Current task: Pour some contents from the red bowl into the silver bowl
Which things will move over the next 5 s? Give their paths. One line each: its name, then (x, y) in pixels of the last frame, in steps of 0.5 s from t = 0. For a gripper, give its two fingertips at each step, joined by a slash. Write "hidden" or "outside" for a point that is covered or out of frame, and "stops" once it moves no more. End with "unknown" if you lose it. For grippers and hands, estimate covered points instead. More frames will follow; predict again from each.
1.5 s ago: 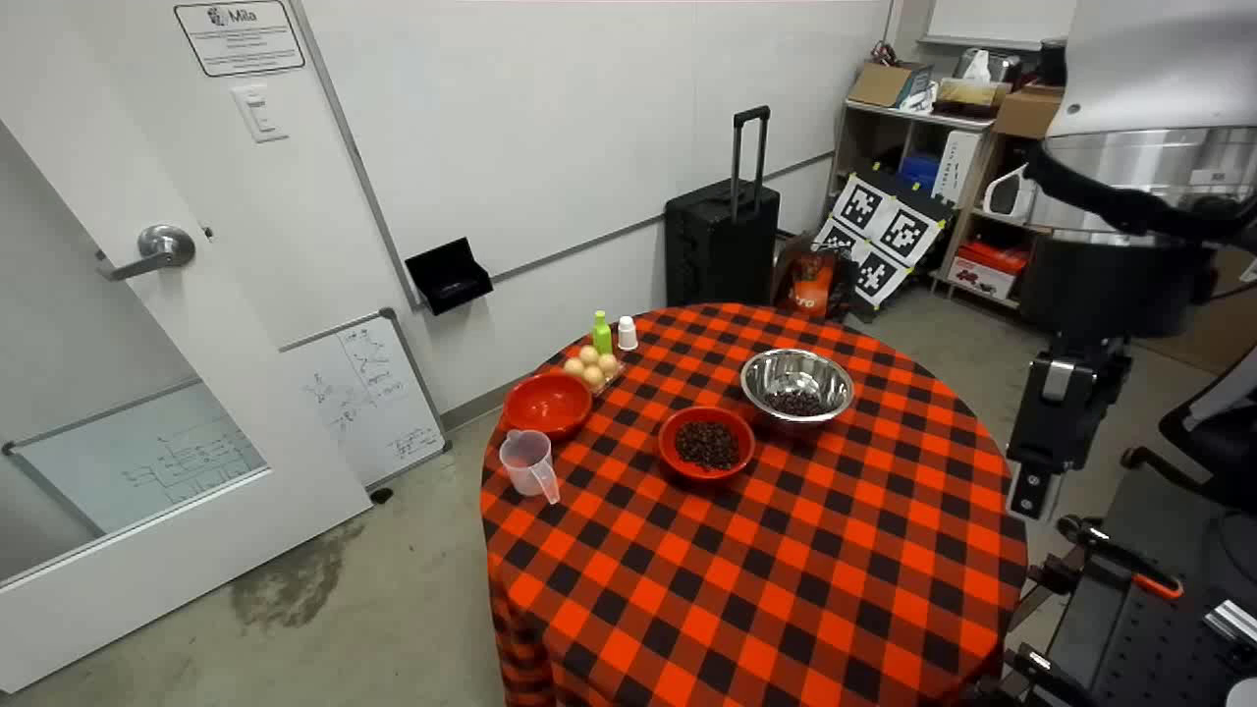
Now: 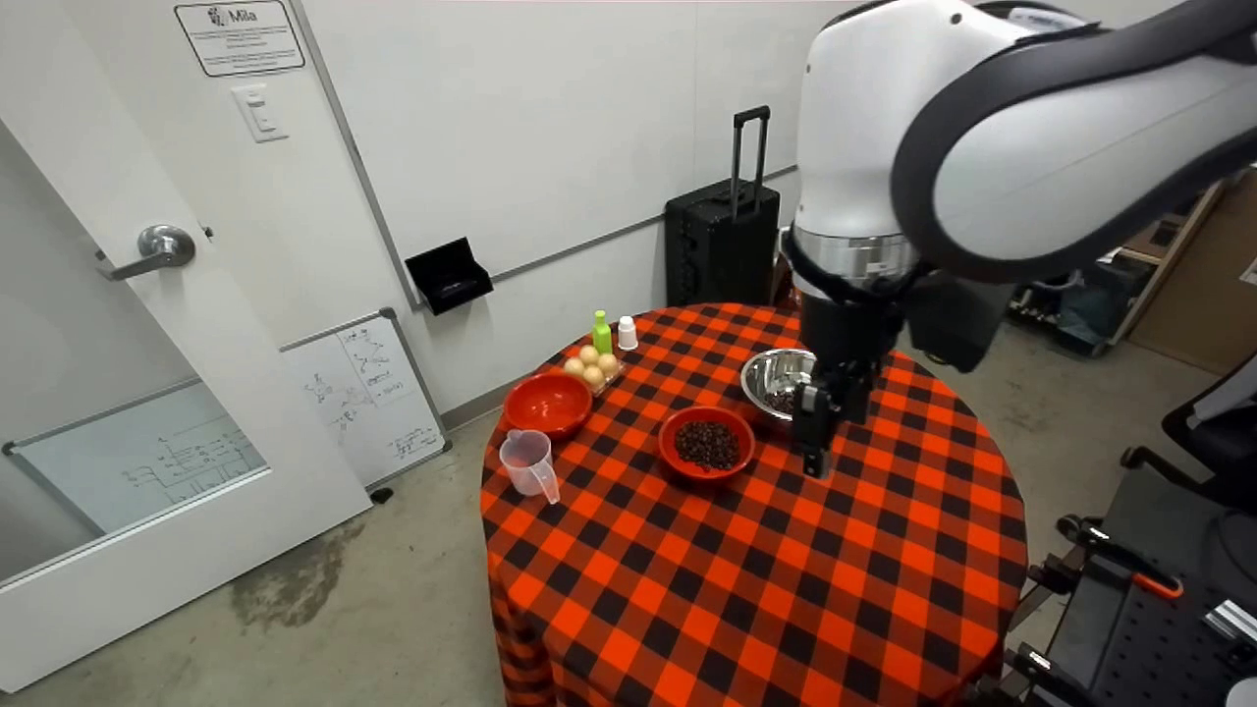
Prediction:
red bowl with dark beans: (705, 446) (705, 446) (705, 446) (705, 446) (705, 446) (705, 446) (703, 443) (696, 431) (699, 397) (690, 365) (712, 363)
gripper: (854, 421)/(817, 472) (743, 407)/(706, 451) (700, 404)/(666, 447) (689, 410)/(656, 449) (698, 430)/(666, 467) (694, 455)/(665, 489) (685, 478)/(675, 492) (675, 458)/(674, 460) (681, 418)/(679, 420) (666, 382)/(664, 384) (698, 358)/(696, 359)

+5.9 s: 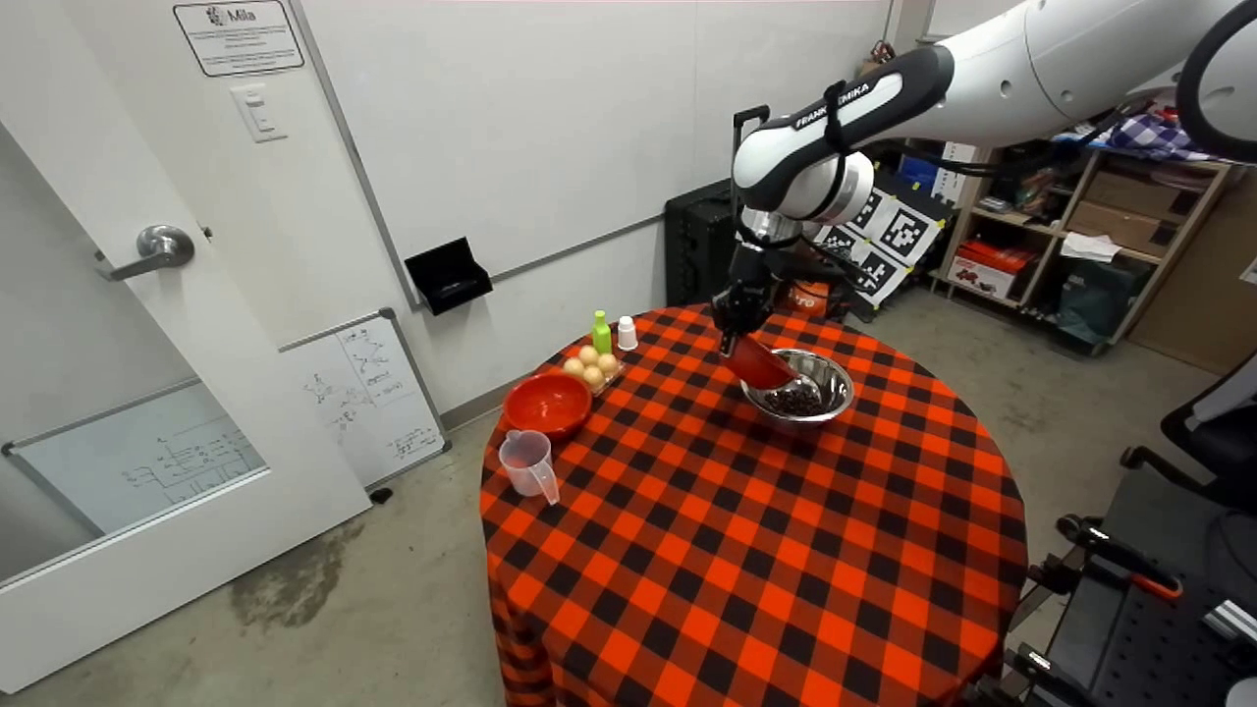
red bowl with dark beans: (758, 361) (754, 358) (749, 346) (758, 320) (762, 308) (763, 312) (773, 322) (790, 334) (791, 347) (787, 361) (767, 382)
gripper: (731, 356)/(729, 356) (728, 346)/(726, 345) (731, 333)/(729, 332) (744, 301)/(742, 300) (748, 295)/(746, 293) (747, 298)/(745, 297) (748, 317)/(747, 316) (782, 326)/(780, 325) (775, 348)/(773, 348) (767, 368)/(765, 369) (748, 409)/(747, 412)

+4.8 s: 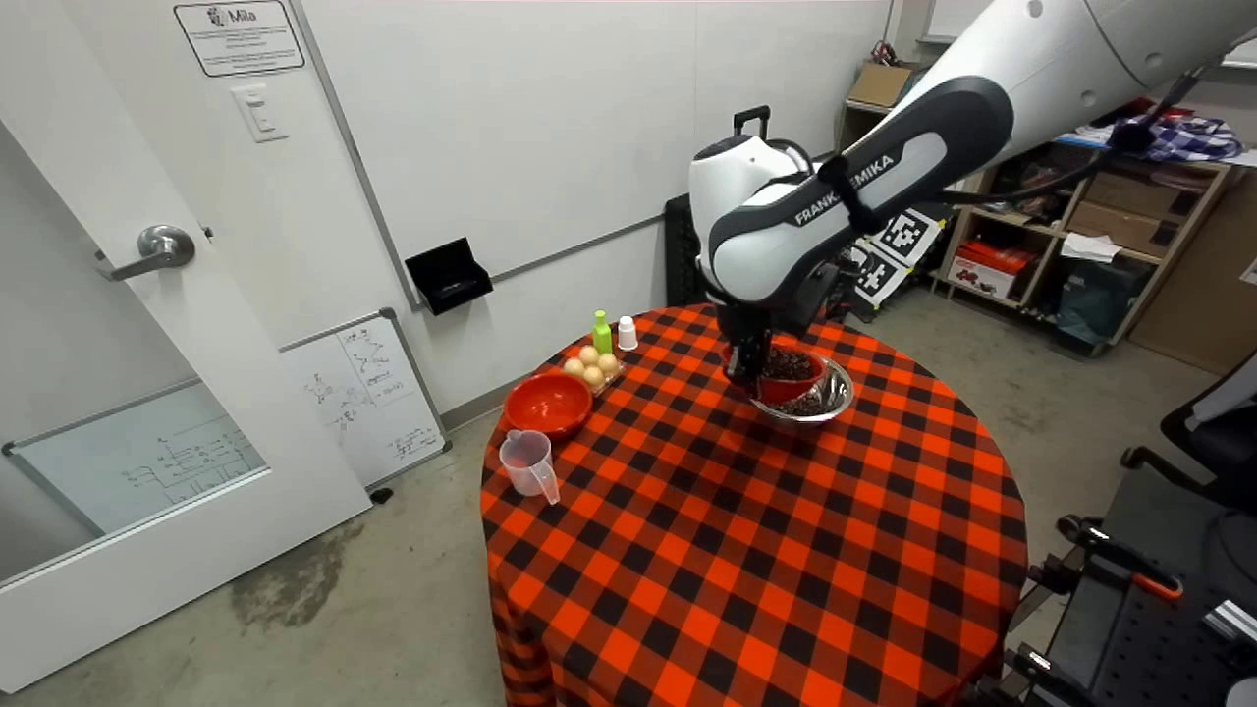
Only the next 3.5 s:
red bowl with dark beans: (780, 371) (753, 400) hidden hidden hidden hidden hidden (703, 454)
gripper: (757, 392)/(756, 395) (738, 431)/(737, 434) (717, 473)/(716, 476) (703, 500)/(702, 503) (700, 491)/(699, 494) (701, 473)/(698, 502) (697, 422)/(678, 470) (727, 385)/(701, 417)

